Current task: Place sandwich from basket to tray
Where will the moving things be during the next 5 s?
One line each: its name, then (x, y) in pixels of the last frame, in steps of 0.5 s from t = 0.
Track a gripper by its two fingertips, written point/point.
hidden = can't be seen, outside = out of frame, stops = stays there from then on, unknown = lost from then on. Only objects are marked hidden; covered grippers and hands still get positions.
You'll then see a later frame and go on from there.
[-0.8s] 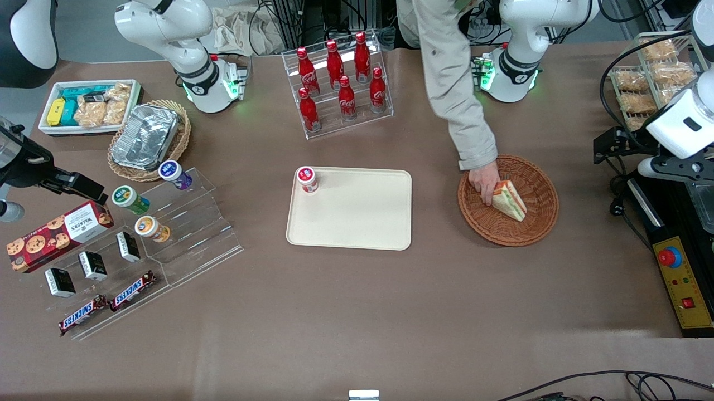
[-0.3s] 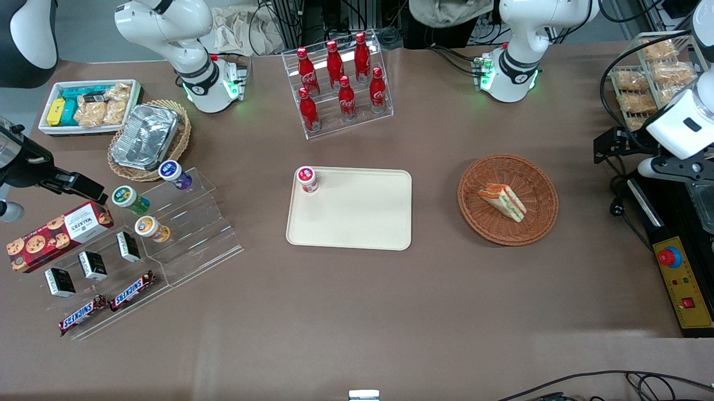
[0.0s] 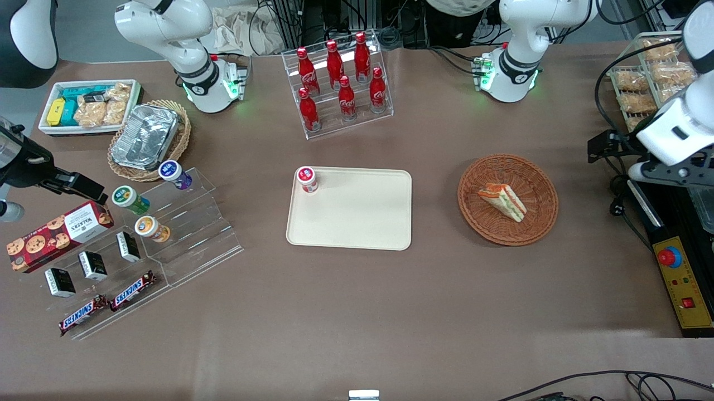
wrapped triangular sandwich: (503, 200) (503, 200) (503, 200) (503, 200) (503, 200) (506, 200) (524, 194) (541, 189) (546, 185) (509, 186) (458, 192)
right gripper: (652, 183)/(678, 186) (618, 207)/(644, 205) (582, 214)/(604, 207) (554, 216)/(573, 208) (526, 217)/(542, 208) (519, 213)/(534, 203) (535, 206)/(546, 195) (551, 199)/(558, 187) (553, 194)/(559, 182) (506, 194)/(520, 190) (450, 199)/(469, 201)

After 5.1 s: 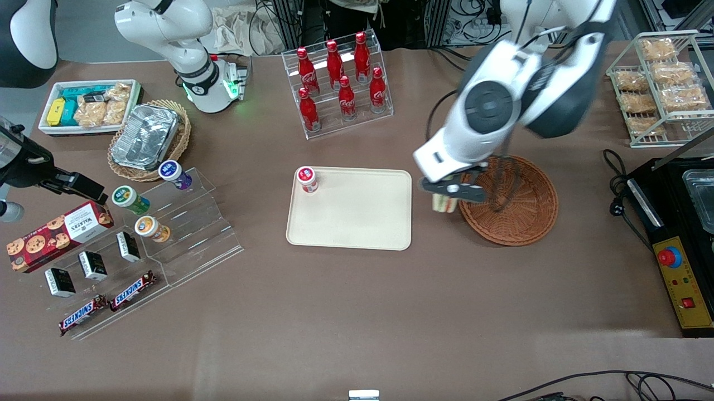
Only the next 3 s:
wrapped triangular sandwich: (444, 195) (397, 211) (394, 215) (397, 219) (397, 220) (394, 218) (392, 217)
right gripper: (436, 202)/(454, 204) (390, 214)/(405, 216) (386, 217)/(402, 218) (390, 224)/(406, 225) (436, 223)/(455, 224) (511, 217)/(533, 220) (581, 212)/(608, 215)

